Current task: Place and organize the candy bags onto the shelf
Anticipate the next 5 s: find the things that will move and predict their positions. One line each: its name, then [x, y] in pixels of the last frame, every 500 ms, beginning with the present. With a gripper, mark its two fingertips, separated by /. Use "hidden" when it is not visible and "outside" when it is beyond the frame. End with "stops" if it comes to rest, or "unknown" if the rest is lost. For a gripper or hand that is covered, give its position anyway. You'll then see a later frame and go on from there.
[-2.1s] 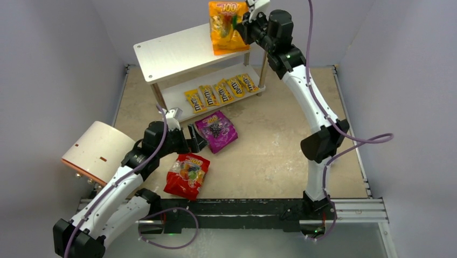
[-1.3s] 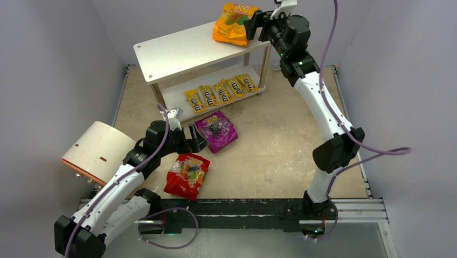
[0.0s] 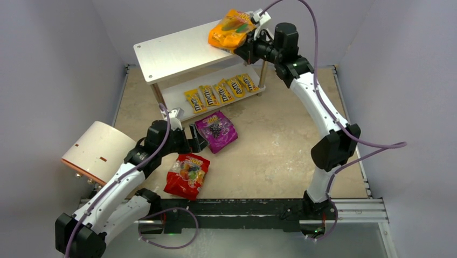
orange candy bag: [231, 31] [240, 36] [244, 27] stops
purple candy bag: [216, 131] [216, 131] [216, 131] [216, 131] [216, 131] [216, 131] [216, 131] [215, 132] [223, 131] [217, 88] [197, 50]
robot's right gripper: [235, 50]/[235, 50] [255, 52]/[256, 51] [267, 41]/[274, 38] [262, 39]/[276, 34] [273, 66]/[295, 62] [233, 128]/[248, 126] [221, 132]/[233, 128] [219, 132]/[227, 129] [231, 128]/[231, 128] [231, 87]/[231, 87] [208, 48]/[208, 48]

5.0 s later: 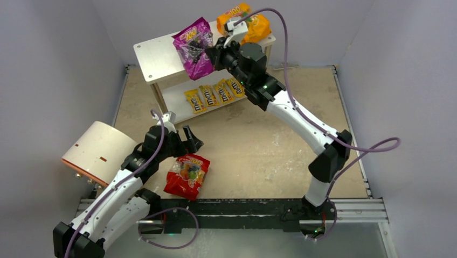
purple candy bag: [195, 48] [204, 39] [208, 35] stops
red candy bag: [187, 175] [187, 175] [187, 175] [187, 175] [187, 175] [187, 175] [187, 175] [187, 175] [187, 175] [188, 175] [209, 162]
robot's left gripper: [185, 146]/[202, 143] [185, 146]/[202, 143] [185, 146]/[202, 143] [185, 147]/[203, 143] [187, 147]/[204, 144] [187, 147]/[204, 144] [181, 149]/[198, 145] [176, 153]/[194, 147] [172, 154]/[190, 146] [169, 153]/[188, 145] [182, 147]/[199, 144]
robot's right gripper: [207, 48]/[207, 48] [213, 35]/[214, 35] [220, 25]/[232, 24] [219, 20]/[233, 16] [209, 13]/[216, 10] [215, 25]/[223, 22] [207, 30]/[227, 19] [217, 75]/[235, 58] [196, 152]/[204, 140] [197, 167]/[201, 161] [215, 152]/[215, 151]

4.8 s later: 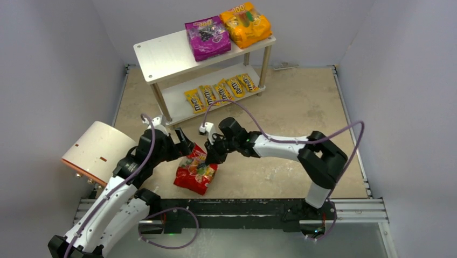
red candy bag: [196, 170] [237, 146] [240, 143] [235, 142] [231, 139] [227, 137] [198, 86] [177, 64] [166, 58] [163, 54] [165, 51]
robot's left gripper: [175, 150]/[194, 144] [201, 147]/[214, 149] [215, 137]/[222, 149] [220, 139]/[225, 154] [227, 145]/[229, 151] [224, 146]/[225, 148] [205, 99]/[208, 100] [172, 67]/[177, 67] [161, 65]/[166, 64] [157, 58]/[161, 56] [157, 57]/[164, 52]
robot's right gripper: [206, 162]/[206, 160] [236, 142]/[236, 142] [242, 138]/[243, 138] [239, 132]/[239, 132] [237, 132]/[237, 131] [248, 121]/[266, 108] [275, 117]/[298, 118] [280, 117]/[303, 119] stops

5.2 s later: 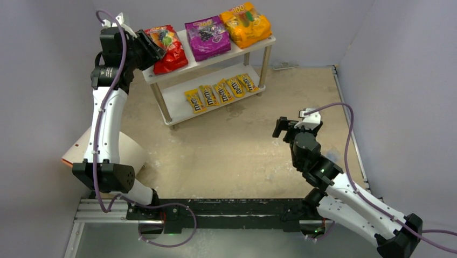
red candy bag: [166, 49] [167, 49] [164, 49] [163, 49] [173, 57] [173, 54] [170, 52] [168, 51] stops
robot's left gripper: [157, 56]/[164, 51] [148, 60]/[163, 51] [119, 41]/[143, 30] [142, 19]/[165, 16] [152, 38]/[175, 36] [147, 34]/[171, 32] [145, 30]/[169, 30] [145, 28]/[169, 28] [140, 3]/[166, 1] [212, 79]/[231, 89] [204, 143]/[222, 148]

